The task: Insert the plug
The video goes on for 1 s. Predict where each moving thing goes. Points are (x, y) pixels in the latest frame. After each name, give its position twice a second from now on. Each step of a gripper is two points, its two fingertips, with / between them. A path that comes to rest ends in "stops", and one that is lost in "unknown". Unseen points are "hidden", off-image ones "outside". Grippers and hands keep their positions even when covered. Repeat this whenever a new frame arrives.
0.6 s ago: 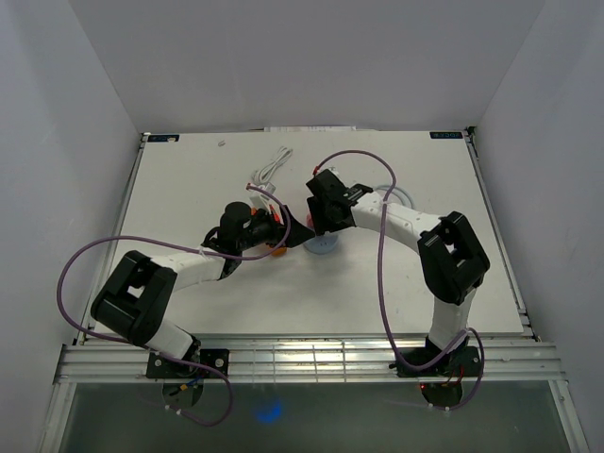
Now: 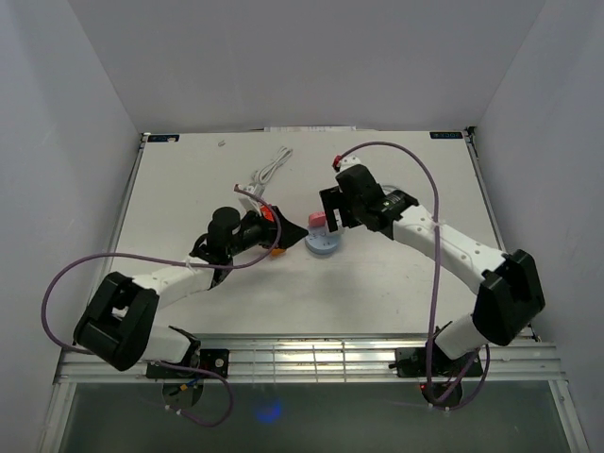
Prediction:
robot's left gripper: (289, 228)/(307, 231) (237, 216)/(261, 215) (210, 223)/(233, 212)
robot's right gripper: (332, 220)/(360, 211) (374, 218)/(406, 216) (402, 229)/(433, 237)

